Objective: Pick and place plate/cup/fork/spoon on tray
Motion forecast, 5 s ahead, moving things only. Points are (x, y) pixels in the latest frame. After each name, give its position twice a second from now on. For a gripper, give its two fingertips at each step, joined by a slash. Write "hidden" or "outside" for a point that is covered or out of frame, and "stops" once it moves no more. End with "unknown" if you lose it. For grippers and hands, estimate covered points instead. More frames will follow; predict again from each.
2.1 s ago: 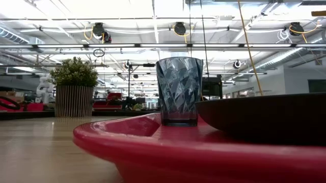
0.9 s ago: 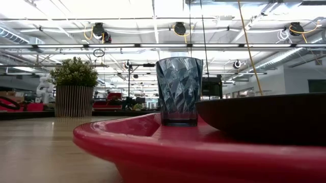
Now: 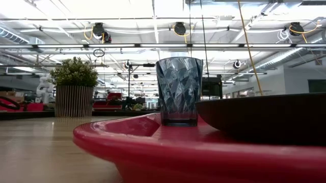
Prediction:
robot's left gripper: outside outside outside (162, 9)/outside (170, 50)/(177, 43) (169, 83)/(170, 84) (171, 106)/(171, 108) (169, 112)/(169, 114) (169, 113)/(169, 113) (173, 107)/(173, 108) (175, 107)/(175, 110)
robot's right gripper: outside outside outside (289, 41)/(289, 43) (272, 45)/(270, 45) (277, 51)/(274, 50) (281, 52)/(276, 52) (285, 53)/(280, 53) stops

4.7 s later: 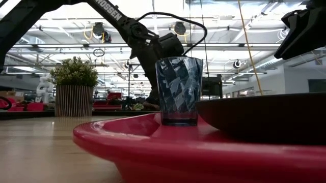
robot's left gripper: (176, 107)/(176, 109) (176, 111)/(175, 113) (175, 112)/(175, 114) (174, 113)/(173, 115) (159, 117)/(158, 118) (135, 121)/(135, 122) (126, 111)/(127, 113) (136, 114)/(137, 116) (135, 123)/(136, 126) (138, 95)/(140, 95) (137, 117)/(141, 122)
robot's right gripper: (285, 53)/(279, 52) (284, 52)/(279, 52) (284, 52)/(279, 52) (284, 52)/(279, 52) (285, 52)/(279, 52) (285, 52)/(280, 52) (284, 48)/(279, 49) (289, 47)/(282, 49) (289, 46)/(282, 48) (288, 46)/(282, 48) (288, 41)/(281, 44)

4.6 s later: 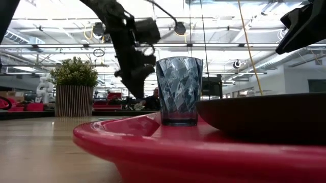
teal plastic utensil: (121, 120) (121, 120) (125, 111) (146, 66) (166, 21) hidden hidden hidden hidden hidden hidden
robot's left gripper: (139, 96)/(142, 98) (137, 119)/(140, 123) (138, 120)/(138, 120) (145, 65)/(145, 65) outside outside outside outside outside outside outside
robot's right gripper: (288, 45)/(282, 47) (288, 41)/(281, 43) (288, 41)/(281, 43) (286, 39)/(279, 42) outside outside outside outside outside outside outside

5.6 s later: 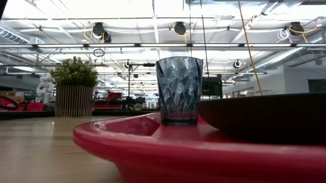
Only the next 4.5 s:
teal plastic utensil: hidden hidden hidden hidden hidden (258, 4) (235, 9) (211, 14) stops
robot's right gripper: outside outside outside outside outside outside outside/(247, 2) outside outside outside

